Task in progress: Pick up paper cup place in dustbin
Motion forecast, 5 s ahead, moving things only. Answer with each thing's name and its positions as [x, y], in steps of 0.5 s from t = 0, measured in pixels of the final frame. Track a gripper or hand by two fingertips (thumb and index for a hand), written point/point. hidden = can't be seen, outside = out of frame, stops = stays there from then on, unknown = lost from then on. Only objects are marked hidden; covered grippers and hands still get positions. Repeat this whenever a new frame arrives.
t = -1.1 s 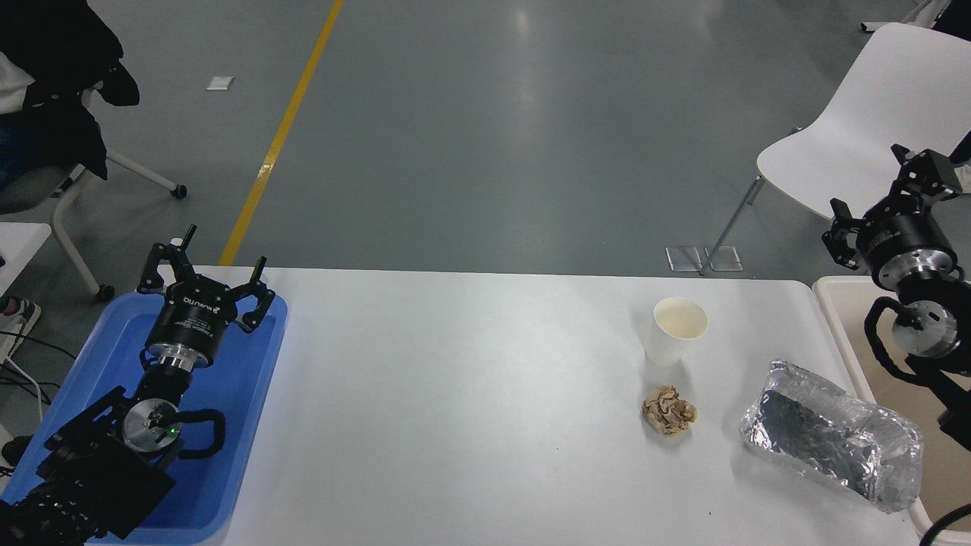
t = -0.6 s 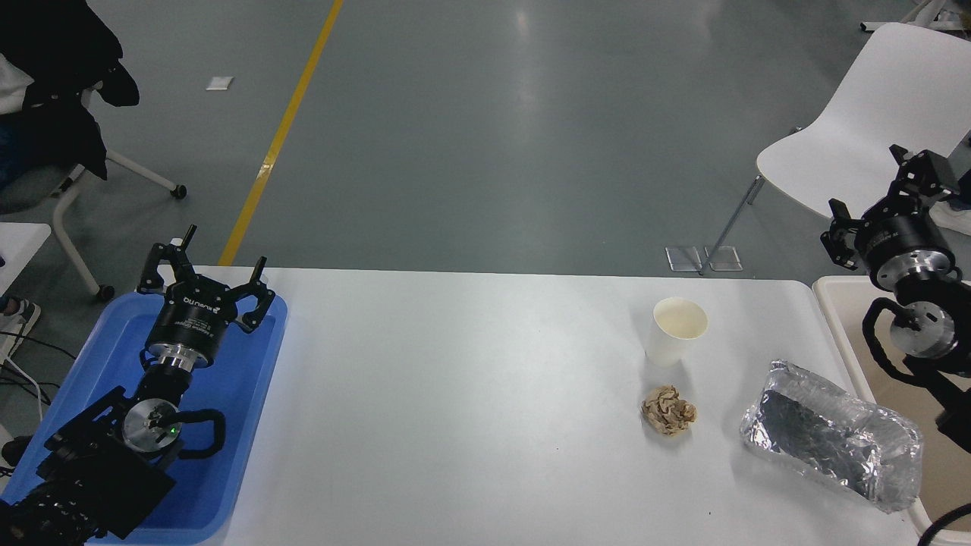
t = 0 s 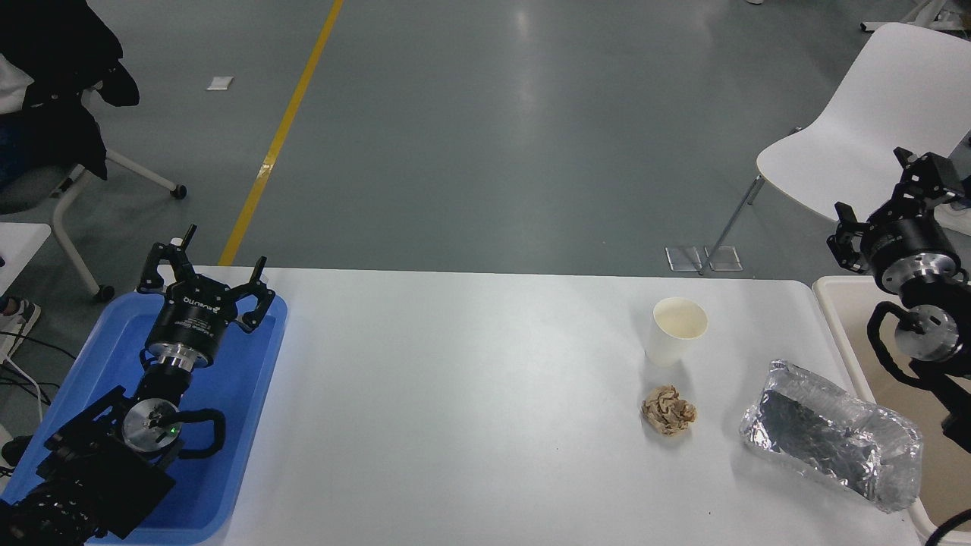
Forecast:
left hand: outside outside outside outside outside [463, 21]/[454, 32] [574, 65]/[565, 78] [761, 138]/[753, 155] [801, 169]/[797, 192] [817, 207]/[807, 222] [848, 186]/[839, 200]
right hand: outside outside outside outside outside outside outside [807, 114]/[809, 130] outside [815, 224]/[822, 234] [837, 203]/[844, 213]
robot's right gripper: [895, 152]/[839, 202] [878, 160]/[830, 212] [882, 152]/[860, 210] [818, 157]/[849, 203] [781, 210]/[845, 227] [760, 259]/[833, 261] [726, 269]/[792, 273] [683, 297]/[740, 301] [680, 323]/[729, 326] [691, 337]/[705, 338] [690, 337]/[690, 337]

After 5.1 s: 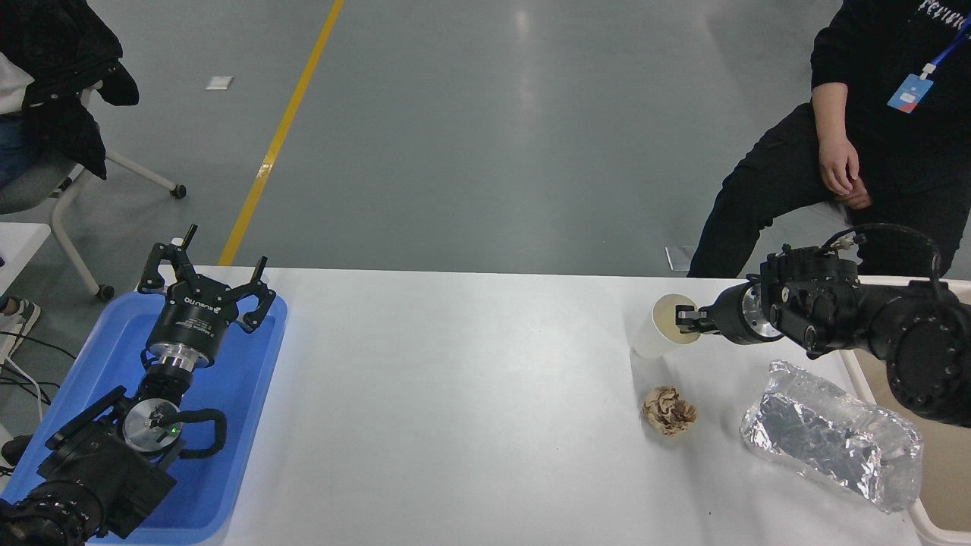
white paper cup: [665, 325] [726, 254] [785, 191] [840, 179] [919, 225] [958, 296] [960, 345] [959, 380] hidden hidden hidden
robot's right gripper: [688, 332]/[688, 332] [750, 264]/[750, 264] [814, 202]/[814, 202] [853, 185]/[853, 185] [969, 229]/[969, 229] outside outside outside outside [890, 203]/[947, 238] [791, 207]/[858, 226]

